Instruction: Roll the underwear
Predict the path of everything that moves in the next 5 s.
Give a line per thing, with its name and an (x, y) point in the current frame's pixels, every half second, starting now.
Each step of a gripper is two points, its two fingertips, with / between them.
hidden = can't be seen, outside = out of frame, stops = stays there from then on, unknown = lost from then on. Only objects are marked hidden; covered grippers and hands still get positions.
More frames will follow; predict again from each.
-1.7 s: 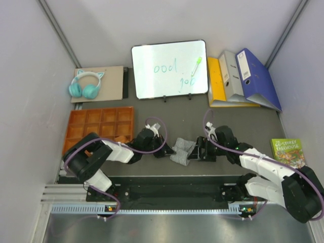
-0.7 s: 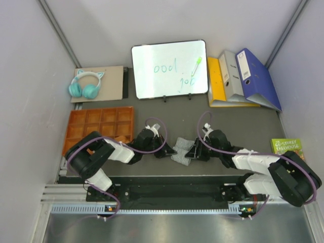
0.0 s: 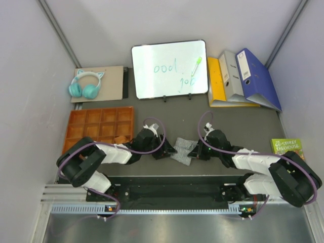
grey striped underwear: (184, 151) (183, 151) (183, 151) (183, 151) (183, 151) (184, 153) (184, 153) (177, 160) (181, 159) (182, 159) (184, 158)
robot's left gripper: (170, 155)/(176, 151) (167, 151)/(176, 148) (175, 150)/(176, 150) (176, 151)/(176, 151) (176, 153)/(176, 153) (175, 155)/(175, 155) (174, 155)/(174, 155) (159, 156)/(167, 153) (160, 159)/(169, 157) (168, 158)/(174, 157) (176, 155)/(176, 155)
robot's right gripper: (189, 155)/(189, 155) (189, 155)/(189, 155) (188, 155)/(188, 155) (190, 150)/(197, 150) (178, 165)/(185, 158) (177, 165)/(182, 158) (178, 160)/(179, 159) (175, 162)/(175, 162) (178, 161)/(178, 161) (178, 161)/(178, 161) (177, 160)/(181, 160)

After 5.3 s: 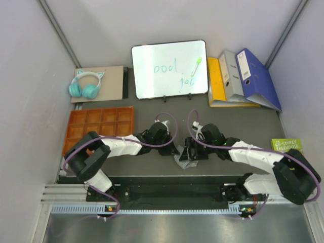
grey striped underwear: (185, 158) (186, 158) (186, 157) (186, 157) (185, 157) (184, 157) (177, 148) (165, 130) (161, 123) stops
robot's left gripper: (178, 154)/(178, 154) (179, 154)/(179, 154) (179, 154)/(179, 154) (179, 154)/(179, 154) (179, 154)/(179, 154) (179, 154)/(180, 153) (153, 132)/(166, 128) (153, 123)/(160, 121) (156, 123)/(162, 121) stops
robot's right gripper: (180, 159)/(191, 159) (188, 157)/(200, 158) (187, 157)/(198, 159) (183, 156)/(193, 157) (178, 157)/(187, 156) (184, 159)/(184, 159) (182, 151)/(183, 151) (165, 127)/(165, 127) (162, 124)/(163, 124) stops

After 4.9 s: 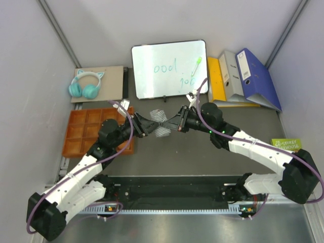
grey striped underwear: (160, 124) (160, 124) (161, 124) (139, 121) (132, 122) (129, 123) (128, 124) (127, 124) (127, 125) (126, 125) (123, 126)
robot's left gripper: (157, 124)/(161, 123) (158, 122)/(159, 122) (159, 123)/(161, 122) (139, 119)/(141, 118) (130, 121)/(132, 120) (125, 123)/(127, 122) (124, 124)/(126, 123) (123, 125)/(126, 124) (123, 126)/(125, 125) (122, 127)/(125, 126) (120, 130)/(122, 130)
robot's right gripper: (162, 125)/(162, 125) (162, 125)/(162, 125) (161, 125)/(169, 127) (167, 130)/(176, 130) (169, 136)/(178, 136) (169, 136)/(178, 136) (170, 136)/(178, 135) (171, 138)/(180, 137) stops

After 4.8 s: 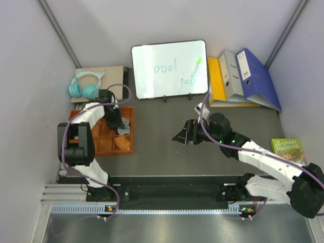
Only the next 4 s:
robot's left gripper: (119, 130)/(122, 129) (120, 131)/(123, 131) (117, 131)/(124, 130) (113, 128)/(124, 125) (116, 120)/(120, 118) (122, 122)/(122, 122) (123, 126)/(123, 125) (111, 117)/(128, 113) (105, 117)/(122, 114)
robot's right gripper: (173, 138)/(182, 137) (173, 138)/(182, 137) (175, 138)/(184, 137) (175, 139)/(185, 138) (175, 139)/(185, 138) (175, 139)/(185, 138) (176, 140)/(186, 139) (185, 140)/(197, 138) (206, 131)/(222, 131)

